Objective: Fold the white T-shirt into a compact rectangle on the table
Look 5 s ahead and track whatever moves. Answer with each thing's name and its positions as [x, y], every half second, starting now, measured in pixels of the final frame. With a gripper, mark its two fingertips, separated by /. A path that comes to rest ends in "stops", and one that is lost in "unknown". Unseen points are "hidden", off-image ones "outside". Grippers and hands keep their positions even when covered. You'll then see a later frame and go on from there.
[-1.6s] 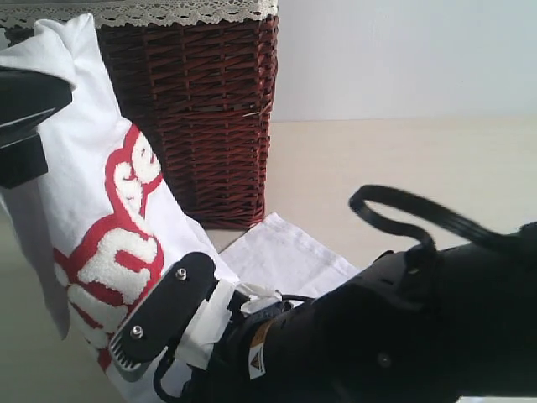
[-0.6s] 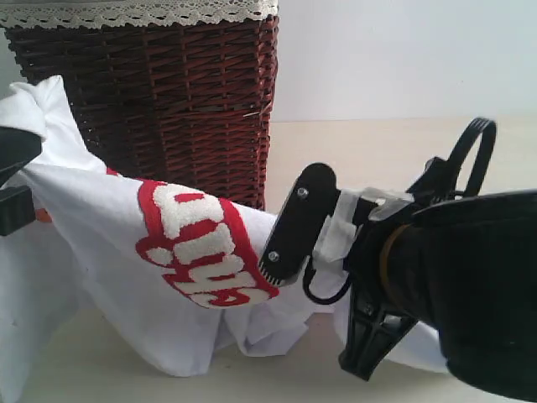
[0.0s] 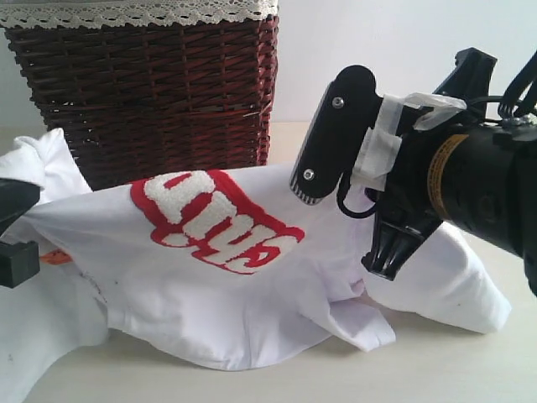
white T-shirt with red lettering: [227, 269] [295, 277] [336, 281] [336, 281] [336, 281] [336, 281] [337, 281] [343, 283] [350, 290] [361, 306] [344, 323]
robot's left gripper: [25, 179]/[34, 182] [2, 210]/[31, 217] [85, 253]/[146, 290] [164, 363]/[212, 397] [194, 343]/[236, 394] [204, 353]/[244, 379] [210, 337]/[248, 358] [223, 330]/[259, 352] [295, 369]/[304, 376] [336, 376]/[337, 377] [325, 357]/[326, 359]
robot's right gripper: [376, 170]/[389, 143] [396, 145]/[434, 93] [391, 147]/[433, 98] [391, 148]/[433, 99] [389, 149]/[431, 100] [389, 149]/[431, 100] [390, 150]/[431, 101] [390, 153]/[431, 104] [391, 153]/[432, 104] [424, 148]/[476, 106] [416, 199]/[466, 163]

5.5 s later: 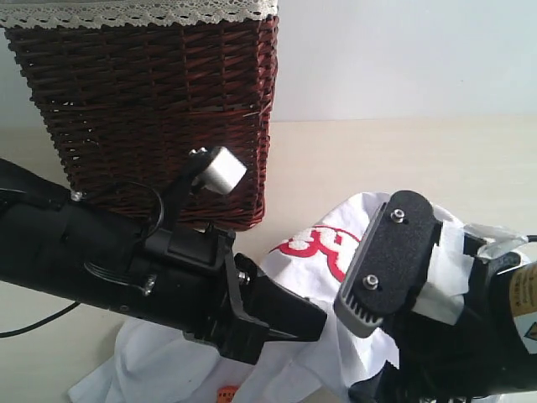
white T-shirt with red lettering: [344, 323] [344, 323] [338, 322] [329, 326] [355, 312] [382, 298] [384, 299] [386, 300] [396, 268] [422, 190] [455, 160]
robot's left gripper: [321, 332]/[322, 334] [316, 318]/[317, 319] [324, 304]/[325, 305] [329, 324]/[330, 325] [292, 310]/[325, 377] [254, 285]/[270, 353] [308, 389]/outside outside [301, 366]/[302, 369] outside outside
robot's right gripper: [355, 401]/[382, 329] outside/[393, 327] outside/[368, 344] [403, 323]/[403, 322] [485, 279]/[486, 278] [518, 170]/[519, 170] [516, 181]/[517, 180] [516, 183]/[516, 182] [528, 171]/[528, 170] outside outside

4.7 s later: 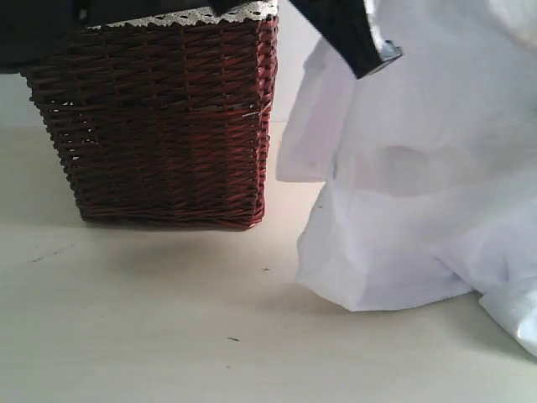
white T-shirt with red lettering: [432, 160] [471, 160] [441, 170] [402, 220] [369, 302] [367, 309] [377, 329] [394, 344] [394, 344] [394, 344] [389, 344]
robot's left gripper: outside outside outside [321, 98]/[321, 101] [305, 142]/[306, 144] [305, 125]/[310, 159] [291, 94]/[303, 151] [313, 185]/[328, 244] outside outside [235, 329]/[235, 330]
robot's right gripper: outside outside outside outside outside outside/[427, 379] outside/[428, 347] [466, 298]/[504, 266] [501, 263]/[501, 263] stops

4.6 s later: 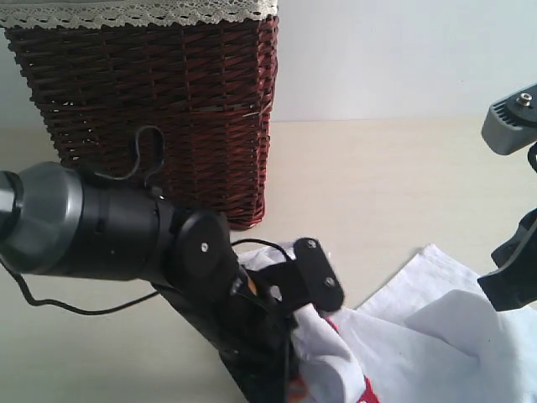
white T-shirt with red lettering: [393, 344] [388, 344] [384, 344] [348, 342] [305, 338] [289, 336] [289, 336] [289, 336] [289, 336] [253, 336] [244, 336]
robot's left gripper: [293, 383]/[293, 384] [259, 375]/[259, 376] outside [175, 353]/[175, 354] [100, 313]/[100, 313] [92, 271]/[92, 271] [210, 323]/[210, 324] [210, 338]/[210, 338] [163, 318]/[163, 318] [118, 313]/[118, 313] [124, 317]/[124, 317]
robot's right gripper: [499, 264]/[499, 263] [498, 264]/[499, 264] [495, 266]/[495, 266] [495, 266]/[495, 266] [495, 266]/[495, 266] [495, 266]/[495, 266] [510, 295]/[510, 295] [442, 269]/[442, 269] [424, 277]/[424, 277] [457, 274]/[457, 274] [393, 280]/[393, 280]

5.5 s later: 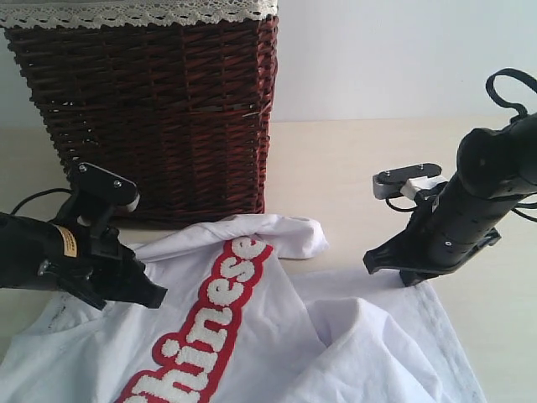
white T-shirt with red lettering: [245, 336] [257, 333] [268, 331] [273, 329] stops
robot's left gripper: [145, 274]/[145, 274] [88, 299]/[88, 299] [77, 303]/[78, 304] [67, 294]/[68, 294] [155, 273]/[156, 273] [184, 322]/[184, 323] [179, 325]/[179, 325] [179, 326]/[179, 326] [175, 323]/[175, 323] [168, 327]/[168, 327] [167, 324]/[167, 324]
robot's right gripper: [406, 282]/[406, 282] [437, 279]/[438, 279] [485, 276]/[485, 276] [495, 268]/[495, 268] [414, 215]/[414, 215] [365, 288]/[365, 288] outside outside [407, 401]/[407, 401] [511, 358]/[512, 358] [507, 325]/[508, 325]

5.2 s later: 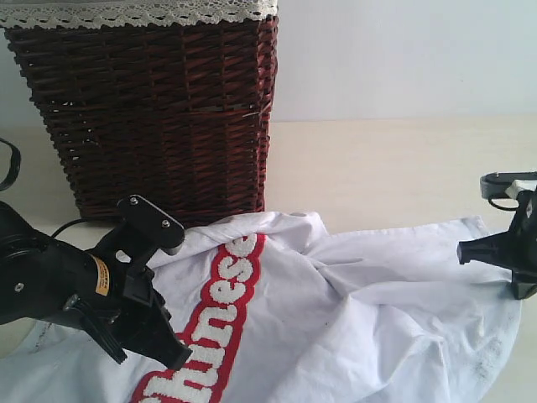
robot's right gripper: [516, 301]/[517, 301] [480, 262]/[480, 262] [397, 284]/[398, 284] [400, 316]/[400, 316] [478, 384]/[479, 384] [459, 390]/[460, 390] outside [435, 327]/[453, 312] [377, 366]/[411, 326] [410, 401]/[448, 364] [448, 381]/[450, 380]

